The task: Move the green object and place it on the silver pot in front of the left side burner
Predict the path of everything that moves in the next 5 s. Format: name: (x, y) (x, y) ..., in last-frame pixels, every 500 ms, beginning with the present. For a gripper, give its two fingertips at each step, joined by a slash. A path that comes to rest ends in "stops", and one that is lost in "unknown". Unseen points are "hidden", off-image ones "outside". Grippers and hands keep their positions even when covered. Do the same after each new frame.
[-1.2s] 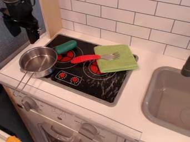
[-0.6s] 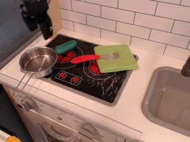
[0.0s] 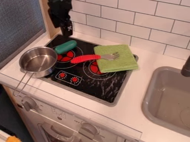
green toy cucumber: (66, 47) (66, 47) (66, 47) (66, 48) (69, 41) (58, 44) (46, 46) (35, 49) (36, 57) (39, 64) (39, 64)
black robot gripper: (68, 36)/(57, 27) (70, 47)/(60, 37) (72, 52)/(64, 42) (73, 52)/(66, 43) (76, 44)/(69, 37) (65, 47)/(58, 39) (55, 49)/(47, 42) (44, 52)/(36, 44) (44, 59)/(37, 52) (47, 66)/(38, 58) (48, 59)/(36, 50)

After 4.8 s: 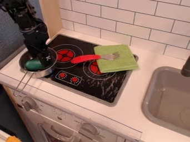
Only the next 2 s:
black robot gripper: (47, 66)/(34, 57) (51, 49)/(40, 39) (54, 35)/(43, 25) stops

